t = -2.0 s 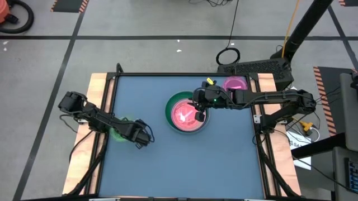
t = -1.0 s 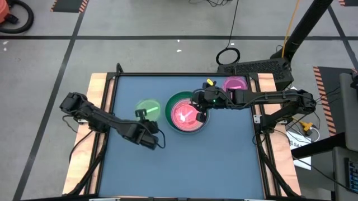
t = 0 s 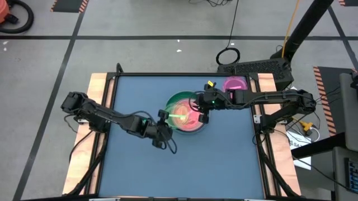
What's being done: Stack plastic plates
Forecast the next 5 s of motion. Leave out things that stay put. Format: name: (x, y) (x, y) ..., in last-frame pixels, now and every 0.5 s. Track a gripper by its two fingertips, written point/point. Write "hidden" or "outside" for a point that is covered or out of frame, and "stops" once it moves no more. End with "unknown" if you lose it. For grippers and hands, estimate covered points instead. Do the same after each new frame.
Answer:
translucent light green plate: (177, 116) (181, 117) (183, 120) (184, 120) (184, 120) (187, 116) stops
robot's left gripper: (171, 127)/(171, 127) (175, 128)/(175, 128) (177, 131)/(177, 131) (178, 130)/(177, 131) (178, 129)/(177, 131) (178, 126)/(177, 129) (174, 125)/(174, 127) (174, 125)/(174, 127) (176, 125)/(176, 127) (176, 123)/(175, 130) (166, 108)/(165, 116)

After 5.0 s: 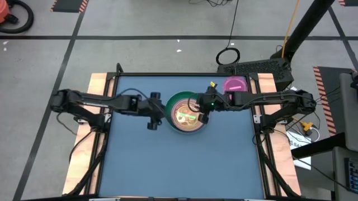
translucent magenta plate: (235, 87) (235, 87) (235, 87) (235, 87) (234, 87) (218, 96) (198, 109) (186, 116) stops
robot's left gripper: (166, 108)/(165, 116) (157, 100)/(158, 109) (153, 98)/(154, 106) (153, 98)/(154, 106) (152, 98)/(153, 106) (152, 98)/(154, 106) (152, 98)/(154, 106) (152, 98)/(154, 106) (152, 99)/(154, 107) (150, 112)/(150, 121) (143, 113)/(143, 122)
robot's right gripper: (194, 106)/(196, 103) (211, 90)/(213, 88) (223, 84)/(224, 84) (220, 91)/(225, 89) (221, 91)/(222, 90) (209, 85)/(209, 85) (190, 114)/(190, 114) (186, 121)/(187, 119) (184, 123)/(185, 119) (179, 117)/(179, 114) (195, 112)/(195, 110)

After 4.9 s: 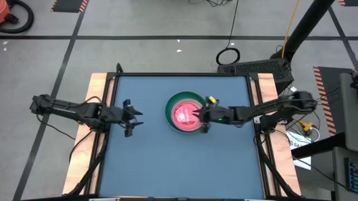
robot's left gripper: (144, 115)/(144, 123) (140, 111)/(141, 120) (140, 109)/(141, 117) (141, 113)/(141, 121) (143, 112)/(144, 120) (142, 109)/(144, 116) stops
robot's right gripper: (191, 113)/(191, 111) (210, 108)/(211, 107) (220, 108)/(220, 107) (220, 109)/(220, 108) (218, 115)/(219, 114) stops

